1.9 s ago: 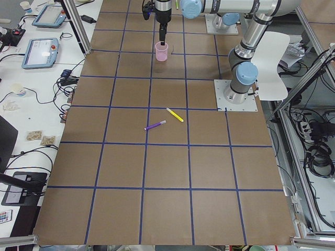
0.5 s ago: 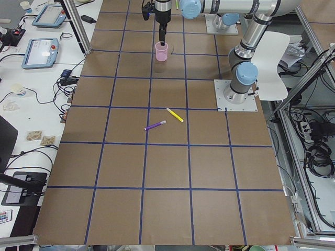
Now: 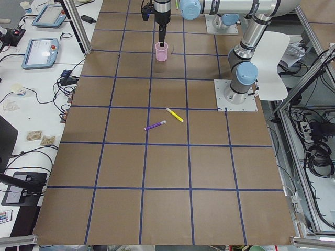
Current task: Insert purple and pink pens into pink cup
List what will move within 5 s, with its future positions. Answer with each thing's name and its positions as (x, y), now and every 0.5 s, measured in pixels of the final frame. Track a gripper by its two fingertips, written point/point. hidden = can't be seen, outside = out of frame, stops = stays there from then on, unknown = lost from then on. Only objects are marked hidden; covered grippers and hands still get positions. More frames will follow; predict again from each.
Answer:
robot's left gripper: (162, 47)/(164, 36) (162, 49)/(163, 38) (158, 61)/(157, 50) (156, 88)/(152, 76) (158, 108)/(151, 95) (154, 119)/(147, 107) (151, 126)/(145, 115) (151, 130)/(145, 118) (150, 132)/(145, 121) (149, 130)/(147, 124) (151, 130)/(150, 128)
robot's right gripper: outside outside outside outside outside (163, 0)/outside (165, 6)/(155, 5) (164, 7)/(155, 6) (162, 8)/(156, 7) (159, 8)/(157, 7) (157, 3)/(155, 2)

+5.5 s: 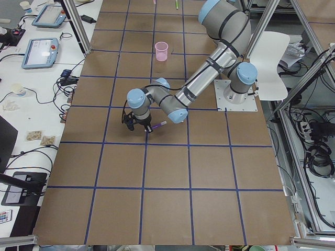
purple pen: (155, 127) (149, 117) (146, 110) (145, 106) (143, 102) (142, 93) (142, 73) (142, 54) (146, 45) (151, 44) (156, 43)
pink pen: (155, 1) (155, 2) (155, 11) (156, 24) (159, 38) (162, 46) (162, 48) stops
robot's left gripper: (149, 131)/(148, 129) (143, 123)/(142, 121) (138, 110)/(137, 108) (137, 108)/(136, 106) (137, 106)/(136, 104) (135, 101)/(134, 99) (131, 84)/(130, 82) (132, 56)/(131, 54) (142, 40)/(142, 39) (148, 41)/(148, 39) (151, 44)/(151, 42)
robot's right gripper: outside outside (156, 5)/(153, 5) (159, 21)/(156, 21) (161, 36)/(158, 35) (165, 40)/(156, 39) (162, 28)/(149, 25) (156, 4)/outside outside outside outside

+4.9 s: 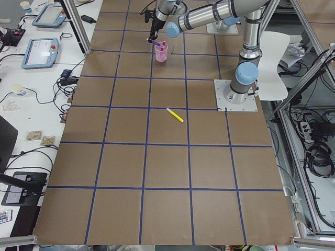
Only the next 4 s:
purple pen: (155, 43) (157, 45) (159, 46) (159, 48) (160, 50) stops
robot's left gripper: (150, 43)/(150, 42) (152, 45)/(152, 44) (153, 46)/(153, 44) (152, 47)/(152, 44) (152, 48)/(152, 41) (149, 43)/(148, 35) (147, 42)/(148, 33) (151, 49)/(152, 39) (160, 49)/(161, 38)

